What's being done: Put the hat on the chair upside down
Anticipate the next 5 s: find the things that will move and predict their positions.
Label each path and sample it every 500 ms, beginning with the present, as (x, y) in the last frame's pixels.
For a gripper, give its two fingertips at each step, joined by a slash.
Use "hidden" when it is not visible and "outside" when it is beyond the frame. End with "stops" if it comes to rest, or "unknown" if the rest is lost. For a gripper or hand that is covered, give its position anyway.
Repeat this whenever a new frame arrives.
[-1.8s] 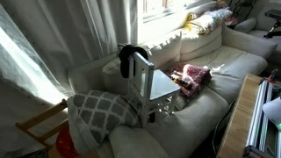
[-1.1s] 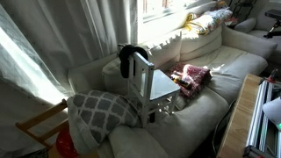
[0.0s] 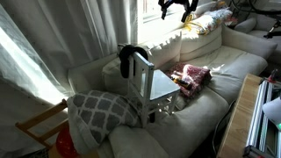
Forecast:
black hat: (133, 59) (133, 59) (133, 59) (133, 59) (133, 59) (132, 59) (131, 58) (129, 57) (126, 51) (129, 42) (138, 44)
gripper: (182, 22)/(164, 20) (178, 23)/(160, 19) (168, 32)/(152, 28) (157, 39)/(142, 34) (156, 39)/(142, 34) (149, 46)/(136, 40) (142, 51)/(135, 48) (138, 48)/(138, 48) (134, 40)/(134, 39) (136, 31)/(135, 30) (147, 30)/(146, 30)

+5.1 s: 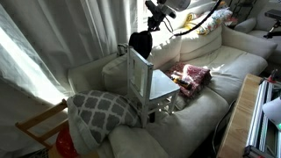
black hat: (140, 45) (147, 57) (149, 64) (153, 74) stops
gripper: (148, 34)/(147, 34) (154, 52)/(154, 52) (162, 65)/(162, 65) (169, 71)/(167, 70) (175, 67)/(165, 65) (179, 58)/(168, 54) (181, 60)/(171, 57) (180, 69)/(173, 66) (179, 77)/(170, 74) (178, 80)/(168, 76) (176, 81)/(166, 76)

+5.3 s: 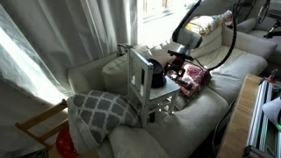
black hat: (154, 74) (154, 74) (153, 74) (153, 73) (152, 70) (150, 66) (159, 64) (169, 66) (168, 67) (166, 69) (162, 73)
gripper: (175, 81)/(165, 77) (171, 83)/(163, 79) (168, 82)/(162, 78) (165, 80)/(164, 80) (164, 75)/(164, 75) (165, 64)/(165, 64) (169, 54)/(169, 54) (172, 55)/(172, 55) (172, 55)/(171, 56) (168, 58)/(168, 58) (160, 68)/(160, 69)

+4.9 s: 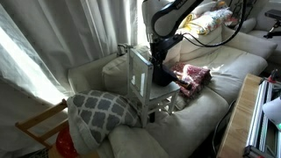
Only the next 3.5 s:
gripper: (161, 67)/(161, 67) (156, 73)/(156, 73) (156, 73)/(155, 74) (157, 69)/(153, 74) (160, 60)/(153, 67) (169, 41)/(164, 45) (184, 18)/(180, 19) (193, 1)/outside

